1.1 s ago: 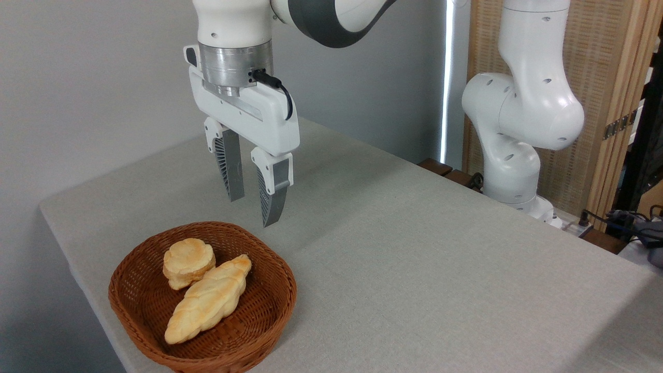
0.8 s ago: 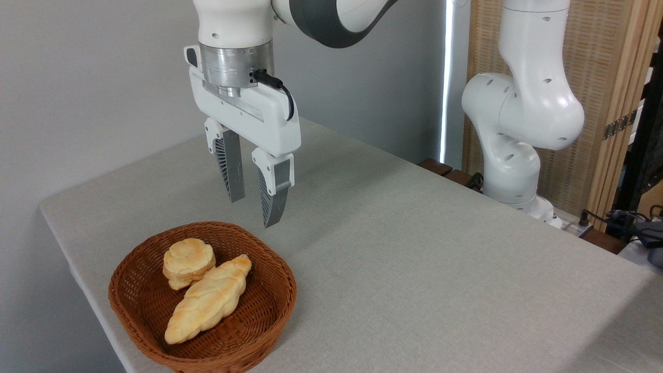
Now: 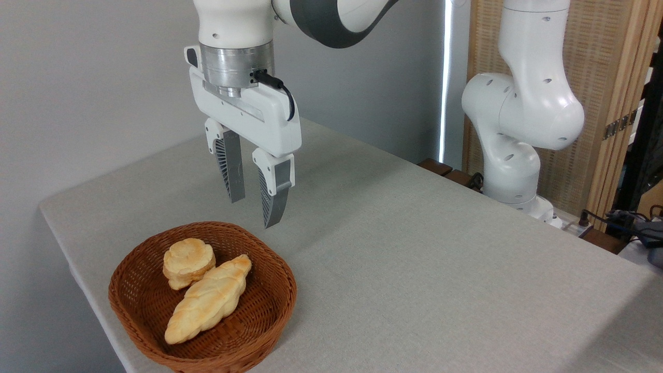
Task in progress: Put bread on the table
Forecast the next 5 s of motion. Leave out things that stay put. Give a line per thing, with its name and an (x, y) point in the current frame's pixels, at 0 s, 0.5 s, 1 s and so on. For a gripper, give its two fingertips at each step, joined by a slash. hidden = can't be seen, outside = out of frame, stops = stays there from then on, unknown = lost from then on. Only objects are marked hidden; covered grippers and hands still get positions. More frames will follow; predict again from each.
long braided bread: (208, 299) (208, 299) (208, 299) (208, 299) (208, 299) (208, 299) (208, 299) (207, 299) (207, 300) (193, 284) (207, 249)
robot gripper: (238, 200)/(271, 226) (238, 200)/(271, 226) (239, 206)/(273, 232) (215, 231)/(254, 255) (191, 256)/(235, 278) (178, 276)/(223, 295) (183, 288)/(226, 306) (188, 297)/(230, 316) (191, 297)/(225, 314) (180, 278)/(209, 294) (194, 243)/(222, 258)

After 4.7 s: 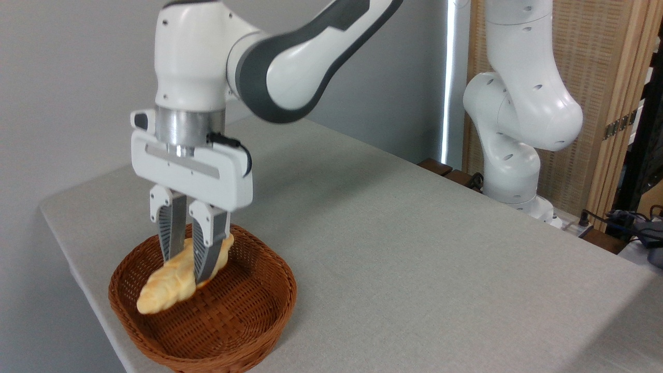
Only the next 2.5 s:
long braided bread: (184, 274) (222, 233) (259, 198) (287, 191) (288, 206) (289, 221)
robot gripper: (171, 266)/(201, 282) (210, 228)/(236, 243) (249, 195)/(270, 209) (276, 186)/(294, 199) (266, 191)/(286, 207) (257, 195)/(278, 214)

